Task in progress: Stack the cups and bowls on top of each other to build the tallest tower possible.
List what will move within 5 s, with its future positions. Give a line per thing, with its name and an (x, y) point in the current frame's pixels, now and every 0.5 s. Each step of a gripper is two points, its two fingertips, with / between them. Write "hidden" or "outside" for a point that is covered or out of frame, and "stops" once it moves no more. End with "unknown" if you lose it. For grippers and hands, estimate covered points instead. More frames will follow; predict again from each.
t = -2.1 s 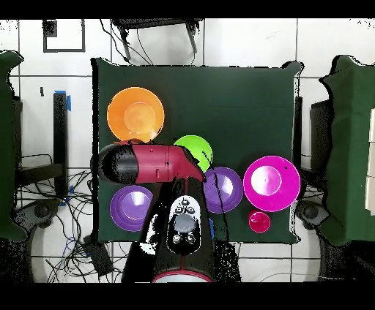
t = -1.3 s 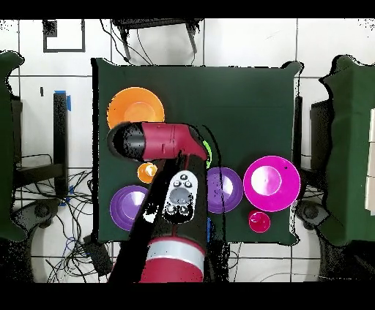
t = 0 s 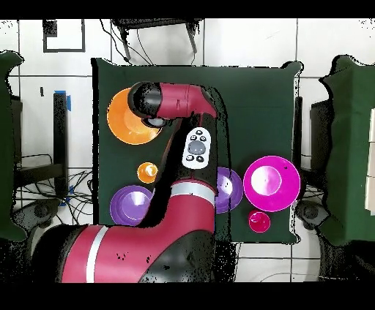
gripper: (166, 111)/(177, 113) (159, 114)/(170, 117) (160, 117)/(171, 119) (154, 116)/(165, 118) (150, 115)/(161, 115) (147, 114)/(158, 114) (154, 118)/(164, 119) (158, 115)/(168, 116) (158, 111)/(168, 113) (149, 117)/(159, 120) (144, 125)/(155, 128)

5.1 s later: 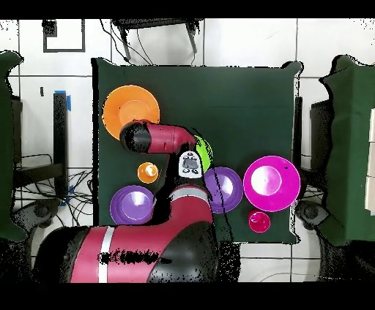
large orange bowl: (131, 113) (127, 110) (126, 109) (127, 109) (127, 110) (127, 110) (127, 110) (127, 110) (128, 110) (131, 110) (142, 110)
gripper: (144, 125)/(154, 128) (146, 122)/(149, 123) (145, 121)/(147, 121) (139, 122)/(150, 125) (136, 127)/(147, 129) (136, 131)/(147, 133) (134, 129)/(145, 130) (125, 118)/(137, 119) (127, 110)/(138, 111) (140, 111)/(151, 112) (153, 109)/(163, 110)

